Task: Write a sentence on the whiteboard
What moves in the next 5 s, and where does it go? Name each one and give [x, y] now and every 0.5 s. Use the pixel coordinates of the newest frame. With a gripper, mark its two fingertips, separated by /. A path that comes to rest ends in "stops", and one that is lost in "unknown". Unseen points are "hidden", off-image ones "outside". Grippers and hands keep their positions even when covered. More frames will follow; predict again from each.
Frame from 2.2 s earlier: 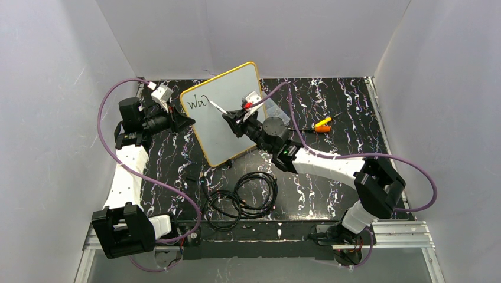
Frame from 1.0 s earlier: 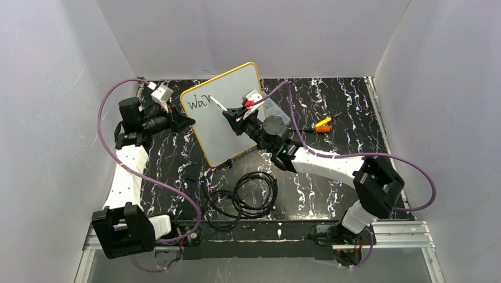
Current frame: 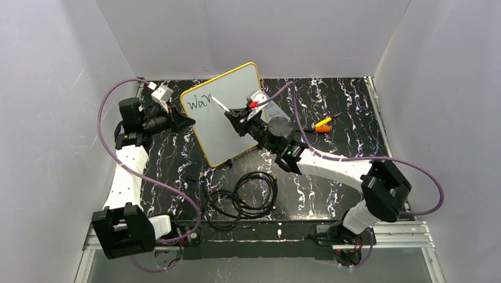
robot's right gripper: [226, 111]/[228, 110] [230, 111]/[232, 109] [228, 115]/[230, 113] [227, 111]/[229, 110] [228, 109]/[230, 108] [229, 112]/[231, 110] [230, 114]/[232, 112] [231, 109]/[233, 108] [232, 110]/[234, 109] [233, 113]/[235, 112] [236, 113]/[238, 112]

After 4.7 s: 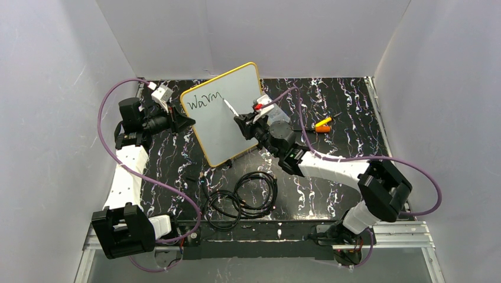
white marker pen: [233, 110] [232, 108] [232, 106] [234, 103] [234, 102] [232, 100] [232, 103] [234, 108] [236, 106] [236, 99] [233, 97]
robot's right gripper: [236, 116]/[237, 115] [235, 111]/[237, 110] [233, 111]/[235, 110] [236, 109]/[238, 108] [236, 108]/[238, 107] [234, 105]/[236, 104] [233, 106]/[235, 105] [235, 114]/[237, 113] [237, 114]/[239, 113] [239, 106]/[241, 105] [235, 104]/[237, 103]

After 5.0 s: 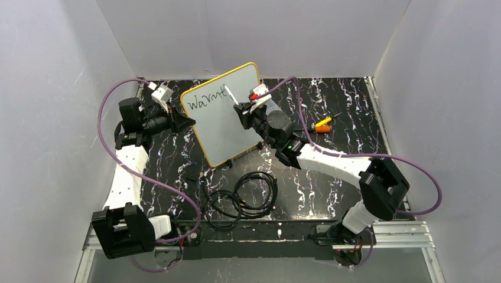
white marker pen: [233, 98] [235, 98] [236, 102] [237, 108] [238, 105] [238, 103] [238, 103] [240, 107] [242, 109] [245, 104] [250, 105]
robot's right gripper: [235, 104]/[237, 103] [237, 104]/[239, 103] [238, 110]/[240, 109] [239, 115]/[241, 114] [239, 110]/[241, 109] [239, 108]/[241, 107] [240, 109]/[242, 108] [241, 113]/[243, 112] [242, 116]/[244, 115] [247, 111]/[249, 110] [252, 113]/[254, 112]

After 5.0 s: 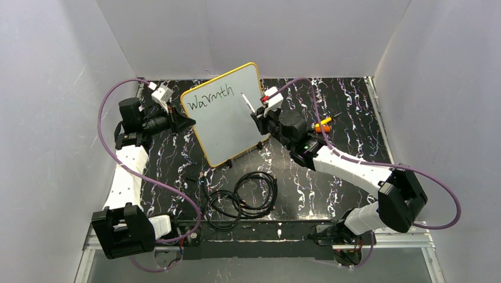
white marker pen: [250, 106] [249, 100] [250, 97] [250, 98] [251, 100] [251, 101] [253, 95] stops
robot's right gripper: [252, 113]/[254, 112] [251, 107]/[253, 106] [252, 104]/[254, 103] [254, 102]/[256, 101] [253, 107]/[255, 106] [254, 109]/[256, 107] [256, 104]/[258, 102] [253, 98]/[255, 97] [253, 100]/[255, 99] stops

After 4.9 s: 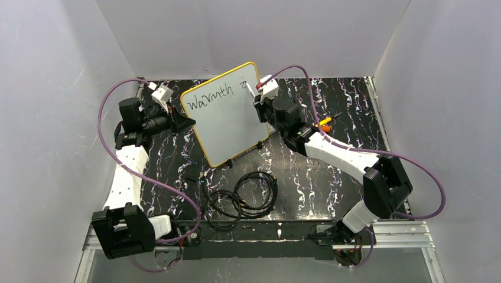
white marker pen: [253, 95] [254, 99] [253, 96] [256, 92] [256, 94] [257, 96] [258, 98] [259, 100] [241, 109] [223, 118] [206, 126]
robot's right gripper: [255, 102]/[257, 101] [257, 110]/[259, 109] [256, 104]/[258, 103] [258, 101]/[260, 100] [258, 100]/[260, 99] [259, 105]/[261, 104] [260, 109]/[262, 108] [265, 107]/[267, 106] [233, 129]/[235, 128] [218, 139]/[220, 137] [216, 137]/[218, 136]

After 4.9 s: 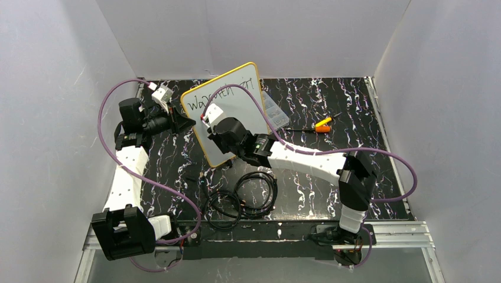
white marker pen: [207, 126] [208, 130] [209, 137] [209, 140] [210, 137] [212, 134] [215, 133] stops
robot's right gripper: [216, 138]/[218, 136] [216, 138]/[217, 136] [223, 155]/[224, 154] [216, 151]/[218, 149] [218, 148]/[219, 147] [222, 144]/[224, 143] [223, 145]/[224, 143] [224, 142]/[226, 141] [225, 143]/[227, 142] stops

